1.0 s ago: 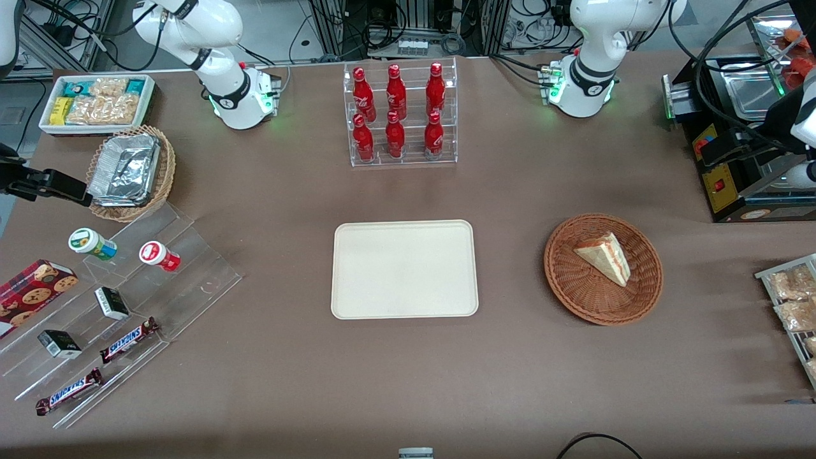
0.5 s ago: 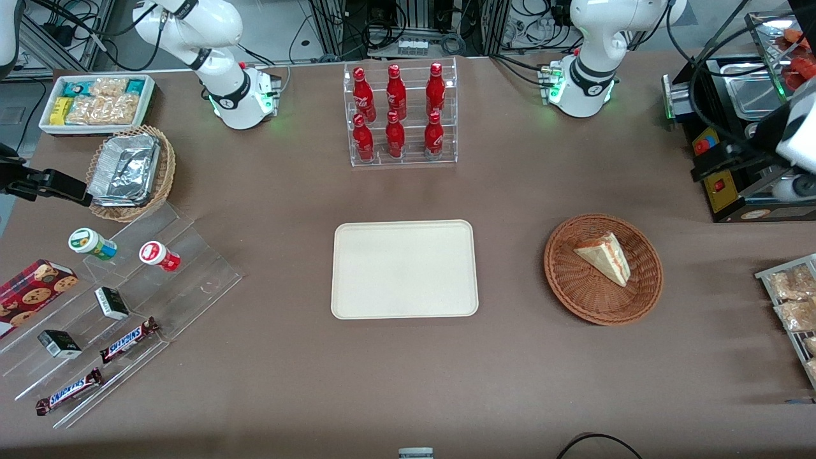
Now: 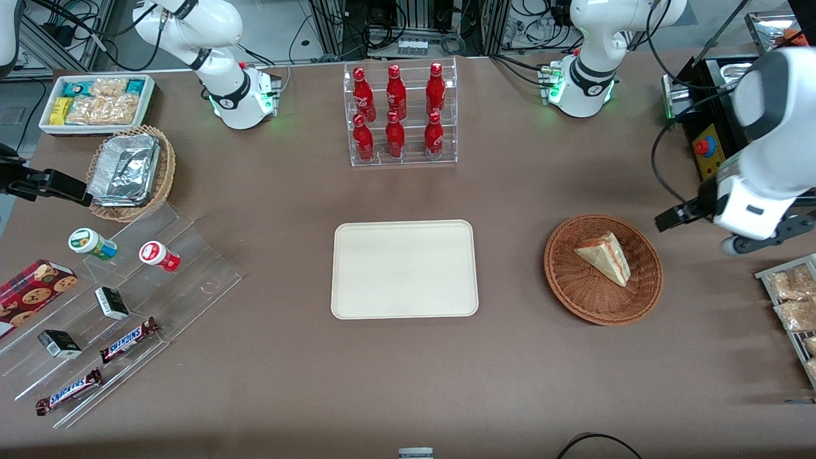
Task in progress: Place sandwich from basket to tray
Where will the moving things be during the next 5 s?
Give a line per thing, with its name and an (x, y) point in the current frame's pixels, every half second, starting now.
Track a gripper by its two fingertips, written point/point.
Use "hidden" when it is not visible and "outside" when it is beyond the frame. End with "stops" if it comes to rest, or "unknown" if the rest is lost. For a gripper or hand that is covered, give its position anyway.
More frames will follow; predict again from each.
triangular sandwich: (606, 258) (606, 258) (606, 259) (606, 261) (607, 263) (608, 264) (598, 265) (556, 262) (492, 261) (441, 270) (423, 273)
gripper: (660, 227)/(701, 211) (623, 243)/(655, 221) (602, 249)/(631, 228) (599, 260)/(625, 239) (593, 258)/(615, 237) (598, 252)/(606, 243) (600, 250)/(605, 246) (544, 234)/(552, 231) (481, 233)/(488, 232) (436, 241)/(444, 241) (423, 250)/(430, 250)

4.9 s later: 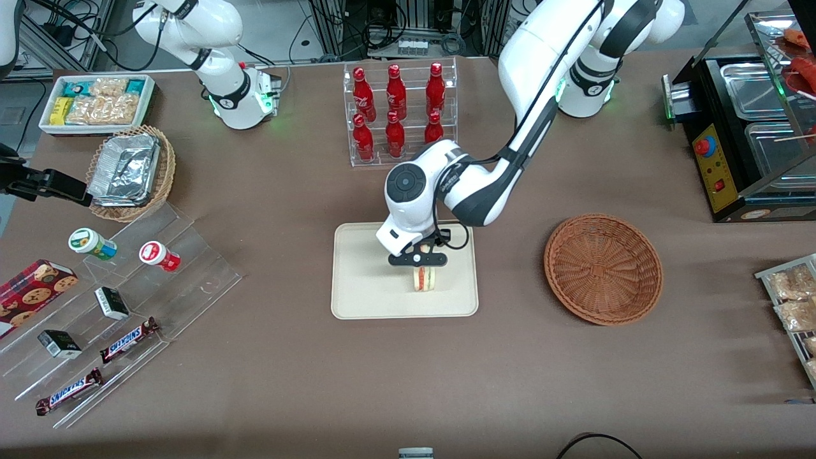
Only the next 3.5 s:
gripper: (423, 248)/(430, 248) (421, 256)/(428, 256) (417, 256)/(430, 257) (406, 260)/(440, 260) (430, 272)/(468, 268) (500, 286)/(542, 277) (560, 287)/(604, 277) (622, 247)/(668, 238)

